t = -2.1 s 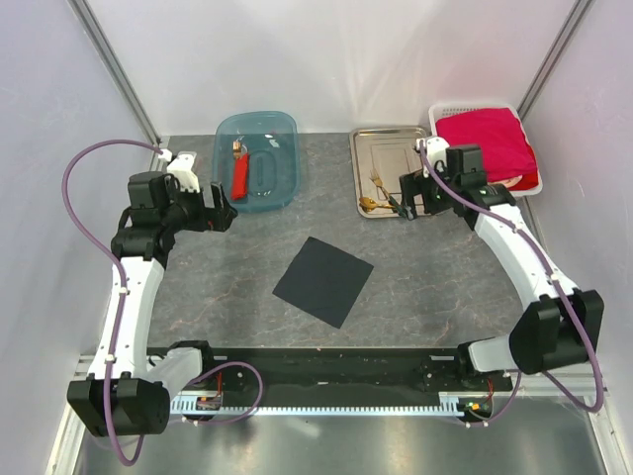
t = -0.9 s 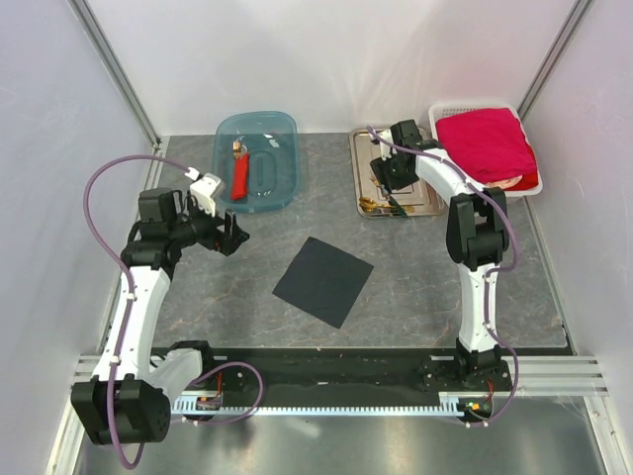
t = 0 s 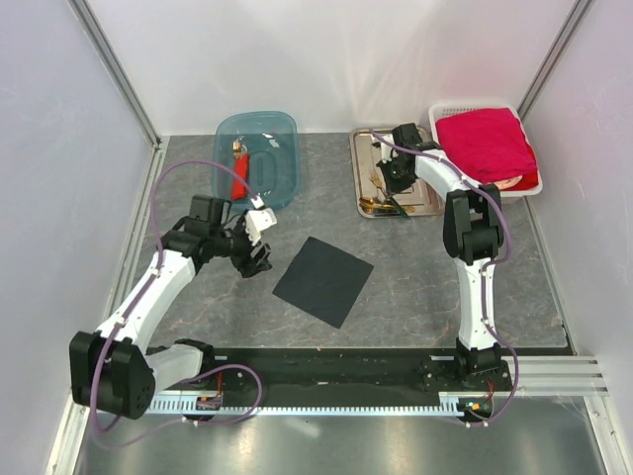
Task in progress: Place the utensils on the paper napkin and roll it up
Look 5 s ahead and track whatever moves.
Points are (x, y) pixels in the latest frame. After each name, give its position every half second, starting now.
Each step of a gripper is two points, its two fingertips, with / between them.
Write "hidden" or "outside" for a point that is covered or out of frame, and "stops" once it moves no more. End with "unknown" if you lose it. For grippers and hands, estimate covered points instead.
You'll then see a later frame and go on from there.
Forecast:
gold fork with green handle: (390, 196) (390, 184) (392, 172) (392, 190) (367, 220) (328, 247) (327, 254) (327, 259) stops
robot's left gripper: (261, 245)/(271, 266) (269, 262)/(275, 280) (276, 280)/(279, 297) (279, 272)/(281, 287) (276, 256)/(286, 280) (255, 225)/(278, 242) (253, 223)/(277, 238) (254, 221)/(277, 237) (254, 222)/(277, 238) (255, 222)/(278, 238) (260, 229)/(279, 248)
robot's right gripper: (389, 195)/(389, 195) (390, 185)/(390, 185) (392, 170)/(392, 170) (393, 190)/(393, 190) (366, 219)/(366, 219) (329, 246)/(329, 246) (325, 252)/(325, 252) (325, 257)/(325, 257) (325, 261)/(325, 261) (319, 262)/(330, 261) (328, 207)/(349, 205)

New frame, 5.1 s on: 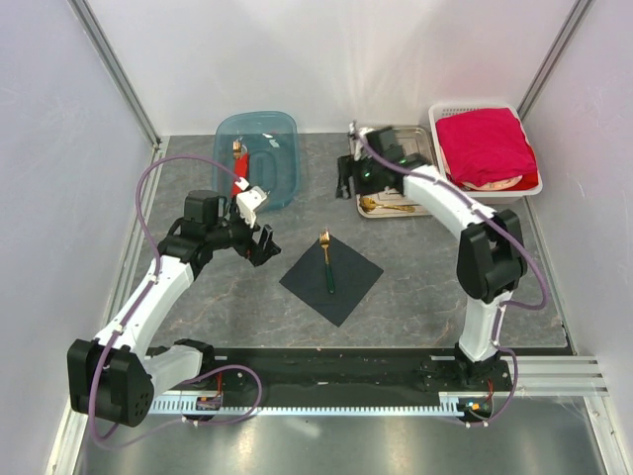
gold spoon: (386, 206) (386, 206) (387, 202) (389, 198) (383, 201) (358, 245) (342, 254) (334, 258) stops
robot's left gripper: (261, 229)/(279, 249) (264, 231)/(281, 250) (264, 233)/(281, 252) (261, 231)/(280, 250) (258, 222)/(281, 236) (257, 217)/(282, 227) (258, 220)/(282, 229) (258, 222)/(282, 231) (258, 223)/(282, 232) (261, 230)/(283, 245) (307, 305)/(304, 325)
robot's right gripper: (337, 196)/(357, 191) (380, 203)/(388, 193) (383, 206)/(387, 199) (387, 199)/(387, 199) (383, 181)/(383, 181) (357, 244)/(357, 244) (341, 256)/(341, 256) (333, 255)/(333, 255) (331, 257)/(332, 257) (326, 255)/(332, 255) (347, 236)/(366, 237)

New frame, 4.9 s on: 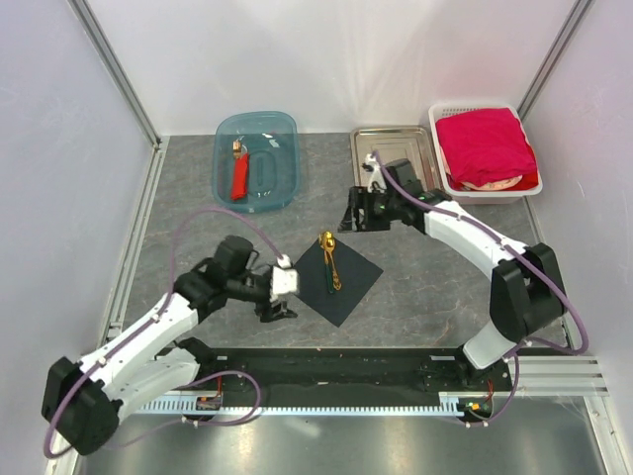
robot's left gripper: (297, 290)/(297, 314) (330, 331)/(326, 342) (341, 322)/(338, 330) (342, 323)/(341, 327) (338, 327)/(338, 327) (337, 299)/(337, 299) (334, 288)/(334, 288) (334, 283)/(334, 283) (332, 280)/(332, 280) (330, 277)/(330, 277) (330, 272)/(330, 272)
robot's right gripper: (339, 230)/(357, 229) (354, 245)/(374, 245) (359, 238)/(382, 240) (371, 224)/(392, 233) (372, 230)/(393, 238) (368, 235)/(385, 243) (360, 257)/(362, 259) (353, 267)/(353, 267) (343, 285)/(343, 285) (339, 276)/(340, 276) (340, 277)/(340, 277)

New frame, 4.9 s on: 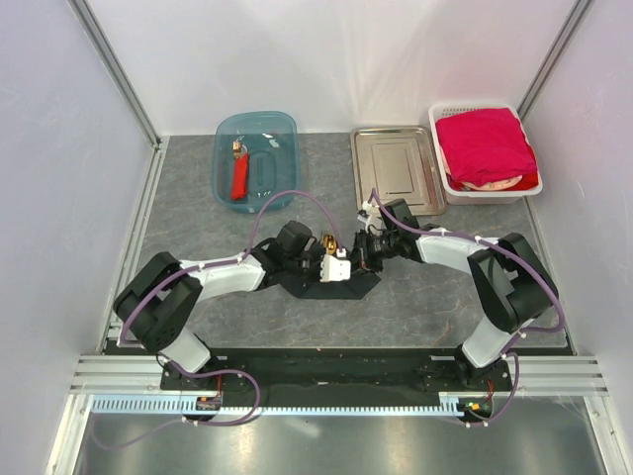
robot's left gripper: (331, 272)/(331, 272) (331, 269)/(331, 269) (331, 268)/(331, 268) (311, 244)/(317, 260) (307, 275)/(317, 283) (309, 287)/(318, 291) (306, 287)/(310, 289) (310, 283)/(314, 285) (316, 292)/(319, 292) (303, 286)/(306, 286) (312, 283)/(314, 284)
robot's right gripper: (339, 276)/(340, 276) (338, 284)/(338, 284) (340, 291)/(340, 291) stops

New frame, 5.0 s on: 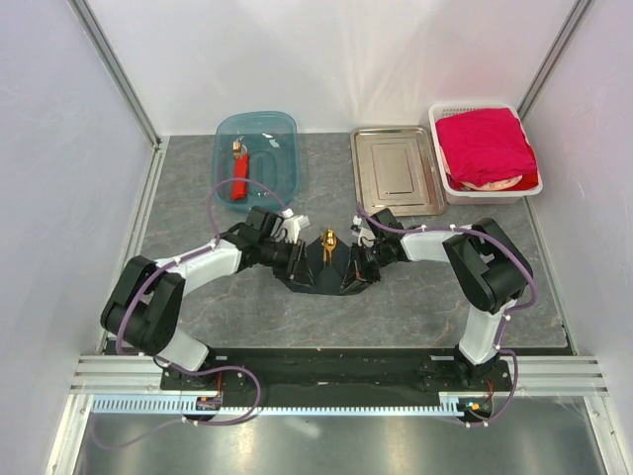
robot's left gripper: (312, 283)/(314, 284) (316, 291)/(317, 291) (316, 291)/(316, 291) (315, 290)/(315, 290) (315, 290)/(315, 290) (317, 279)/(320, 279) (328, 273)/(330, 272) (327, 267)/(335, 267) (324, 264)/(333, 264) stops
robot's right gripper: (342, 290)/(342, 290) (342, 290)/(342, 290) (346, 288)/(346, 288) (353, 287)/(353, 287) (338, 276)/(338, 276) (341, 280)/(341, 280) (340, 279)/(340, 279) (339, 275)/(339, 275) stops

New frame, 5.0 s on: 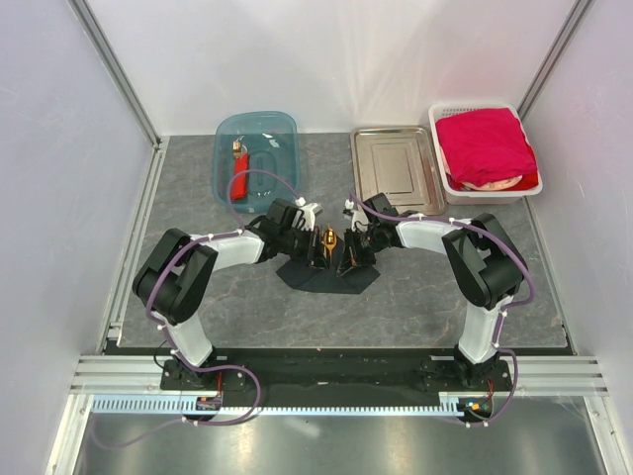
robot's right gripper: (338, 275)/(338, 275) (339, 277)/(339, 277) (341, 281)/(341, 281) (341, 281)/(341, 281) (341, 282)/(341, 282) (342, 277)/(347, 277) (361, 269)/(382, 270) (352, 269)/(370, 273) (348, 267)/(357, 270) (345, 268)/(359, 275) (341, 274)/(357, 285)

